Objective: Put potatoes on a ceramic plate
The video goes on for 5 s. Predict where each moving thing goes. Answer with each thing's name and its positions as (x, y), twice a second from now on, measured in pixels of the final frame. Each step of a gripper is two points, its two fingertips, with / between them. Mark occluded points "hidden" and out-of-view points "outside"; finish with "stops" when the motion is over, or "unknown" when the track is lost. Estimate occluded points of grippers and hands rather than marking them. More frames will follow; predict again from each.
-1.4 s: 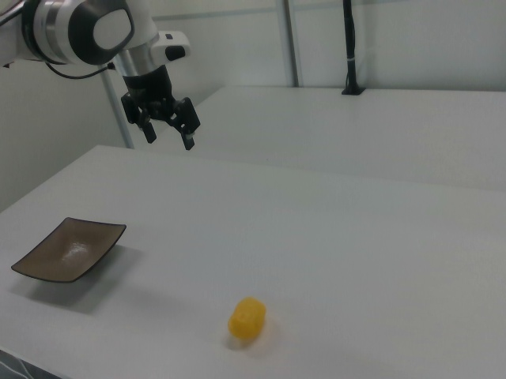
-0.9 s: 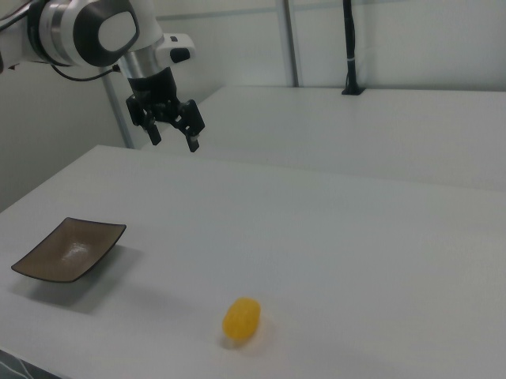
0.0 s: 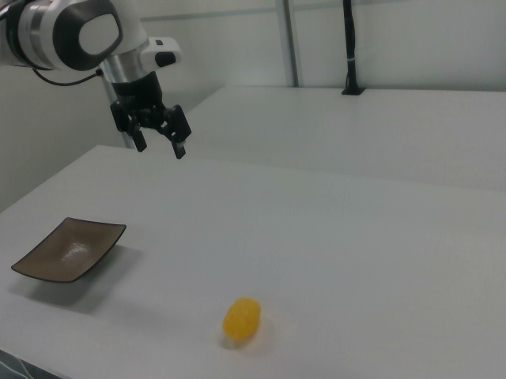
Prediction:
yellow potato: (242, 319) (242, 319) (242, 319) (242, 319) (242, 319) (242, 319) (213, 284) (167, 229) (122, 174) (71, 173) (51, 196)
gripper: (180, 158)/(144, 152) (192, 193)/(153, 187) (229, 246)/(190, 238) (250, 284)/(213, 274) (262, 314)/(226, 304) (266, 330)/(232, 321) (261, 311)/(237, 306) (215, 213)/(190, 212) (144, 173)/(119, 173) (72, 177)/(50, 176) (64, 215)/(44, 212)

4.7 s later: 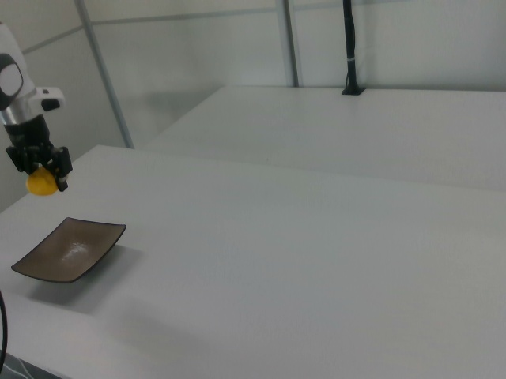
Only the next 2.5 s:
yellow potato: (45, 180) (56, 210) (67, 240) (71, 249) stops
gripper: (64, 190)/(43, 187) (71, 233)/(52, 230) (83, 256)/(64, 253) (88, 254)/(59, 249) (87, 221)/(59, 217) (111, 154)/(86, 146)

